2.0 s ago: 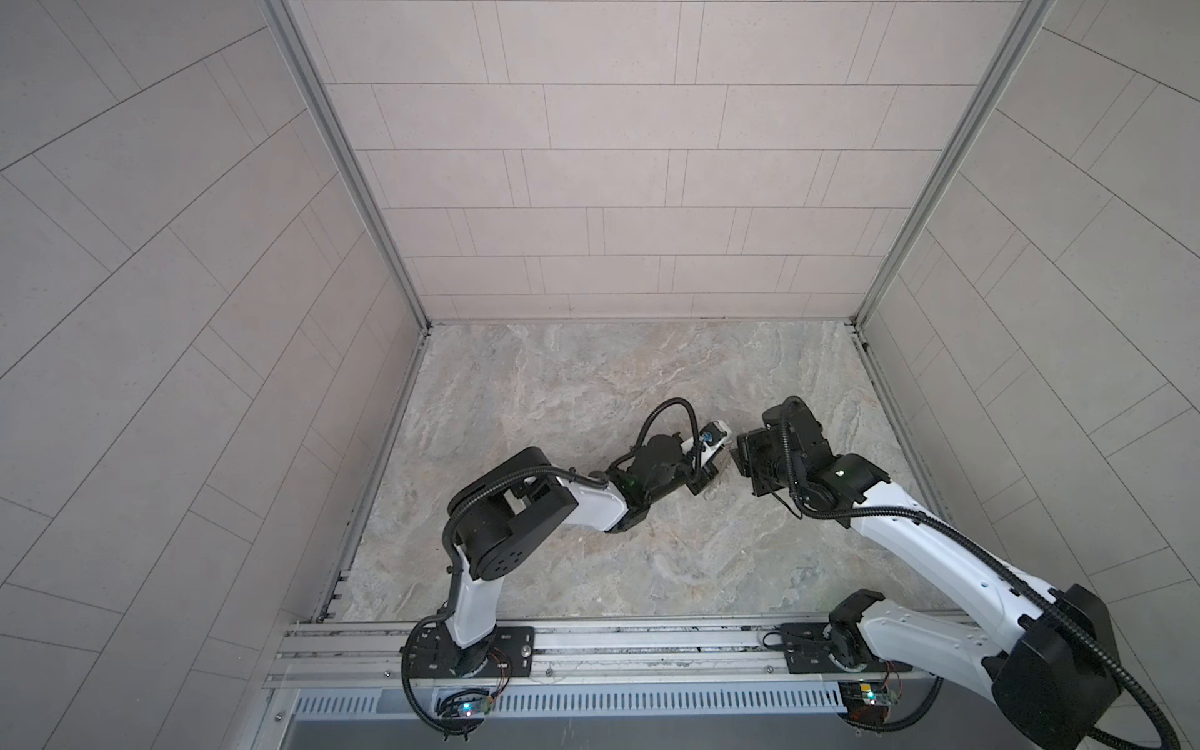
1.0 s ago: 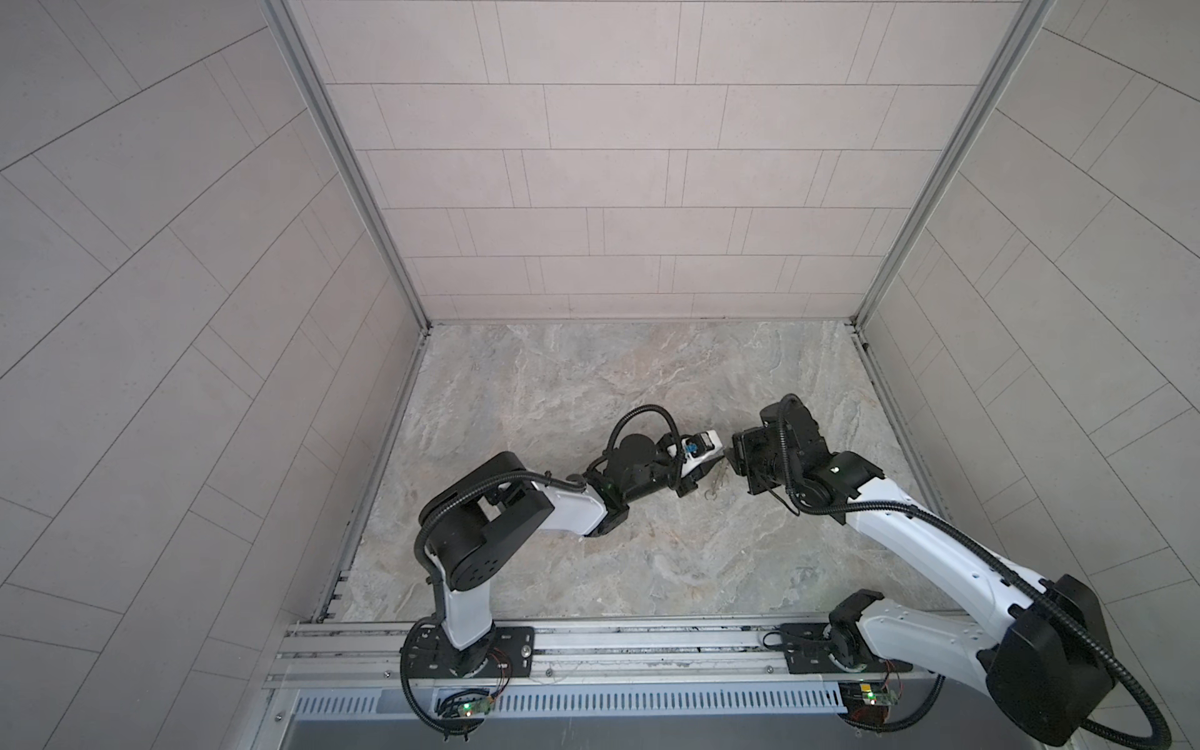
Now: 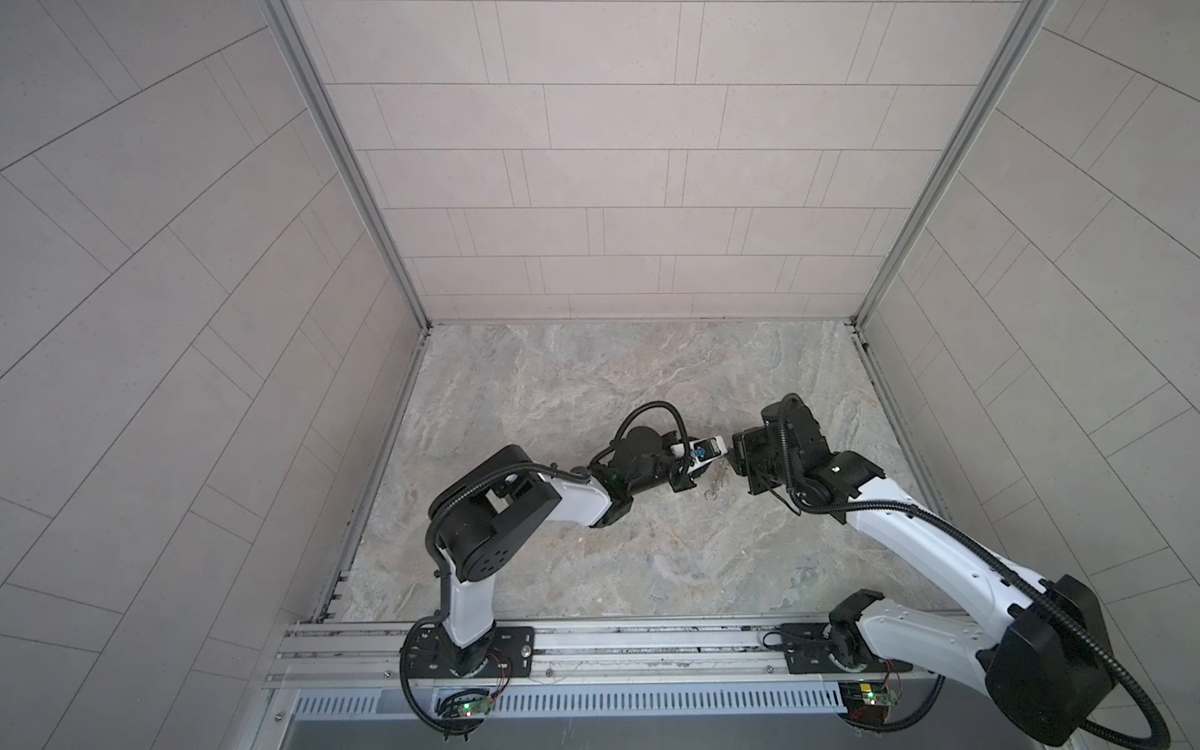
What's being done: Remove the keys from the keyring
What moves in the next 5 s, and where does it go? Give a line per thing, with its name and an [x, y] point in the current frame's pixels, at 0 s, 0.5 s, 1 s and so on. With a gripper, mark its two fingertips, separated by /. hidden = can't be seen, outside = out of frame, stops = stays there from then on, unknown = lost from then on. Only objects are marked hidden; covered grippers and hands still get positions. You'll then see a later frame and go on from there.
metal keyring plate: [713, 463] [720, 463] [717, 468] [710, 475] [703, 482] [703, 485] [704, 484] [704, 483] [696, 479] [688, 470] [688, 468]
left gripper: [714, 459]/[713, 465] [710, 464]/[708, 473] [707, 461]/[706, 471] [705, 456]/[706, 463] [703, 450]/[705, 456] [702, 450]/[704, 456] [702, 450]/[706, 457] [703, 449]/[707, 456] [693, 446]/[701, 461] stops
right gripper: [727, 450]/[729, 456] [726, 450]/[728, 456] [725, 453]/[725, 461] [723, 458]/[722, 470] [722, 463]/[718, 478] [713, 460]/[712, 467] [711, 457]/[711, 461] [709, 454]/[709, 458] [705, 450]/[705, 454] stops

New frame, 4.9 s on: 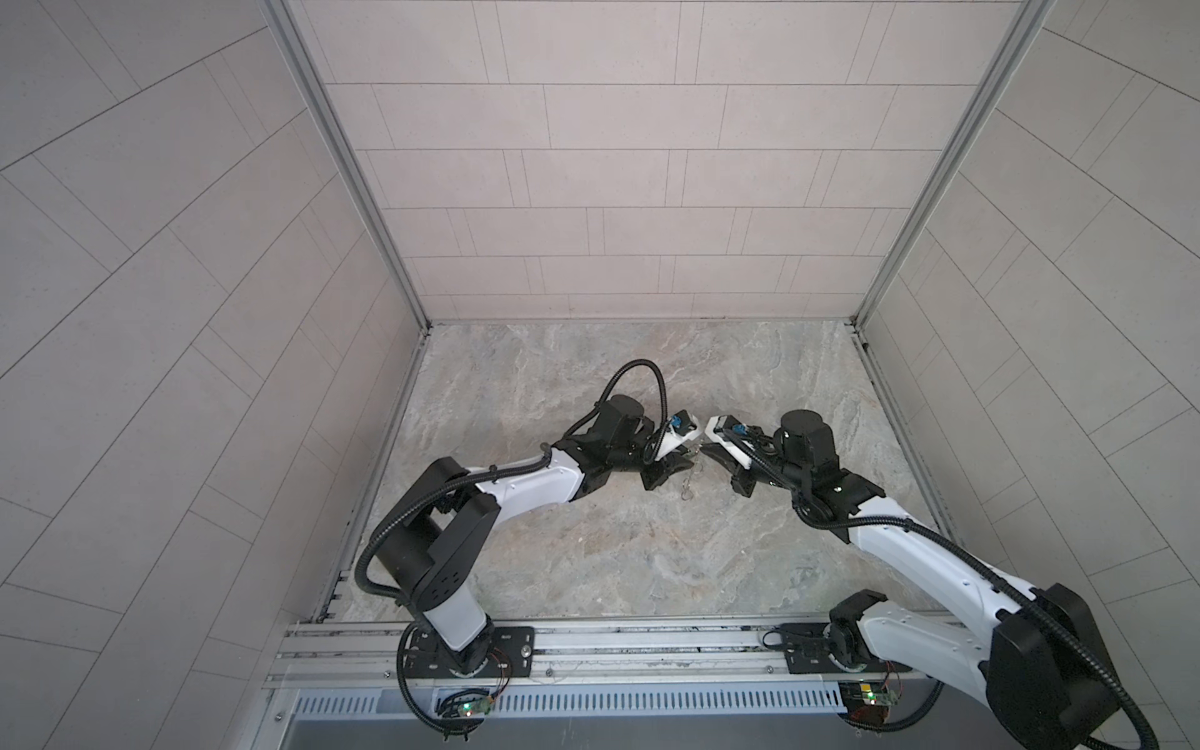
left gripper: [688, 448]/[696, 463] [684, 454]/[688, 461] [687, 455]/[690, 461] [689, 453]/[692, 460] [688, 452]/[693, 459] [684, 450]/[689, 458] [680, 444]/[687, 458] [674, 433]/[678, 445] stops

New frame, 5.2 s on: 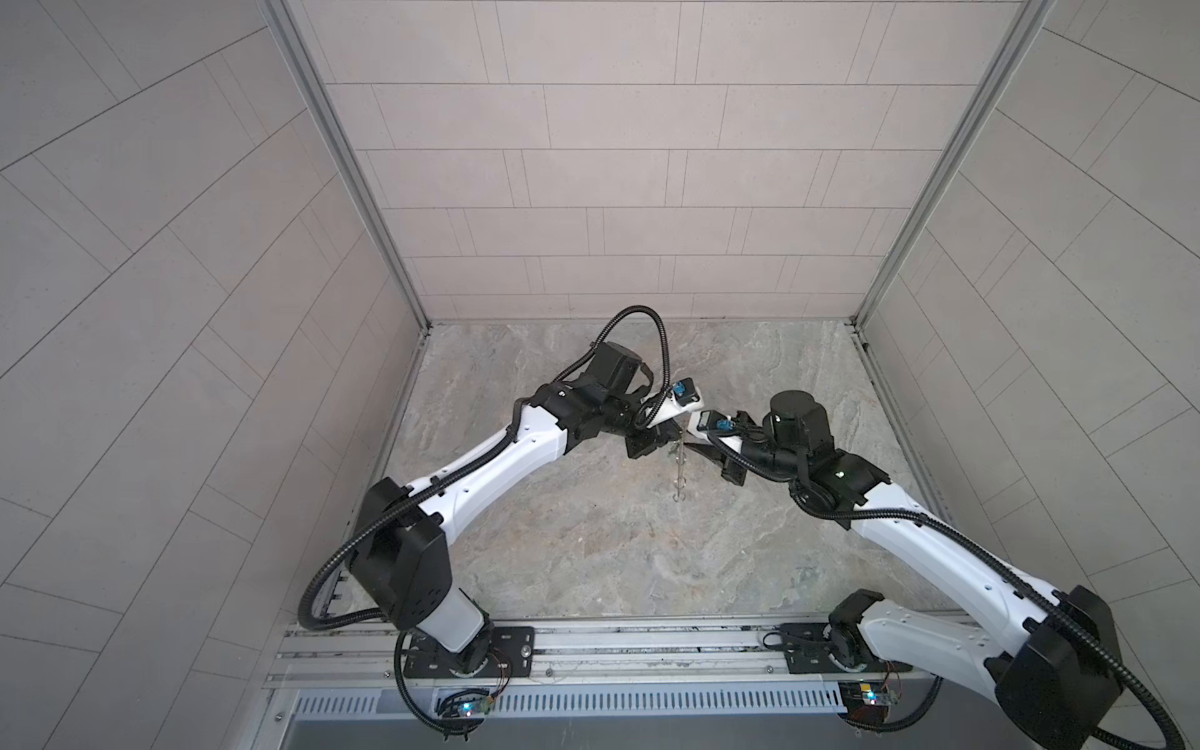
green-tagged key: [679, 452] [675, 453] [676, 449] hidden hidden hidden hidden hidden hidden [620, 467] [616, 462]
left gripper: [682, 431]/[684, 437] [680, 433]/[681, 439] [679, 432]/[681, 437] [668, 426]/[673, 441] [662, 424]/[669, 444] [666, 429]/[671, 444] [668, 435]/[672, 442] [670, 435]/[673, 441] [654, 445]/[653, 451] [629, 453]/[623, 461] [629, 448]/[622, 458]

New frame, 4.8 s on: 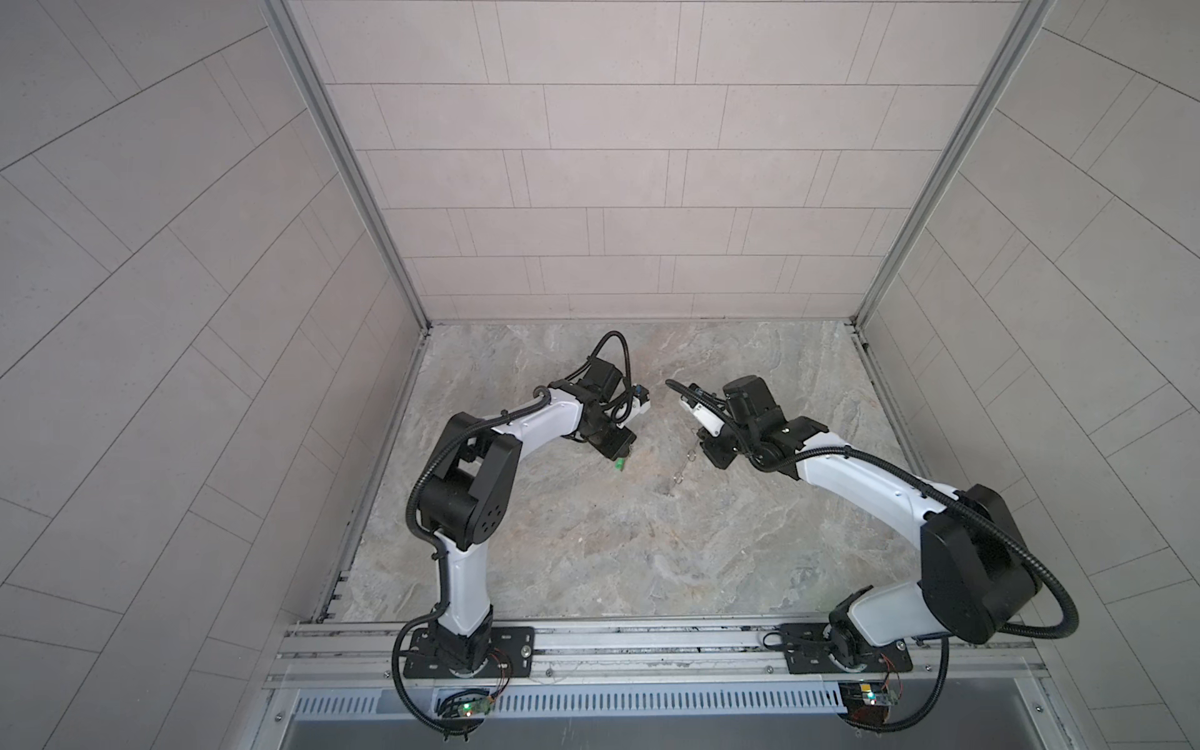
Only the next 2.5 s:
metal keyring plate: [682, 465] [698, 480] [703, 493] stops
left gripper: [630, 446]/[623, 456] [628, 452]/[621, 461] [619, 435]/[607, 452] [544, 455]/[491, 465] [525, 448]/[457, 457] [525, 431]/[457, 442]
right gripper: [698, 433]/[699, 439] [713, 450]/[716, 456] [727, 459]/[748, 484] [758, 455]/[814, 460] [765, 444]/[834, 442] [765, 437]/[834, 435]

